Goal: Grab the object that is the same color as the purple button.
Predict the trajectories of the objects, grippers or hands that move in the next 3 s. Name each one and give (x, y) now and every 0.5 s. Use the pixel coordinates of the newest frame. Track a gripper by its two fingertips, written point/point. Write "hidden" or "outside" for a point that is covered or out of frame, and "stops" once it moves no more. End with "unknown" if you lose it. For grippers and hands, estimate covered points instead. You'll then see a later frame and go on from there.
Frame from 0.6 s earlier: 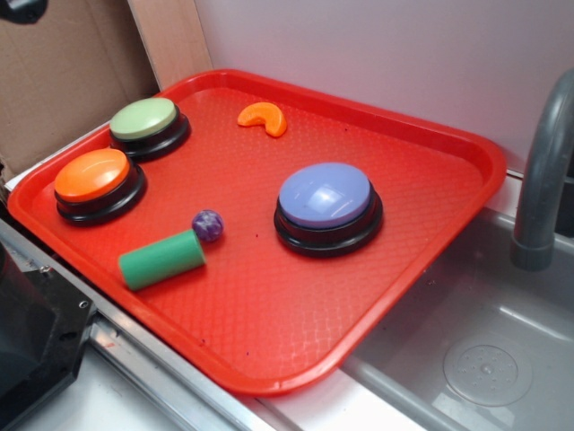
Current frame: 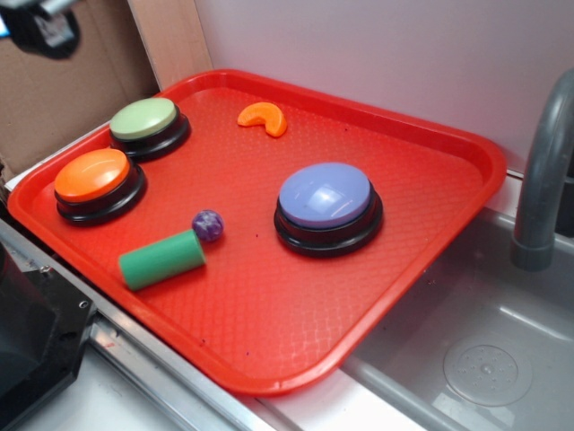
purple marbled ball: (208, 225) (208, 225) (209, 226) (211, 226) (201, 179) (188, 119) (180, 84)
robot's right gripper: (9, 37)/(58, 50) (97, 123)/(163, 138) (150, 186)/(216, 196) (182, 223)/(242, 229) (197, 229)/(247, 233) (186, 192)/(224, 196) (167, 44)/(206, 47)

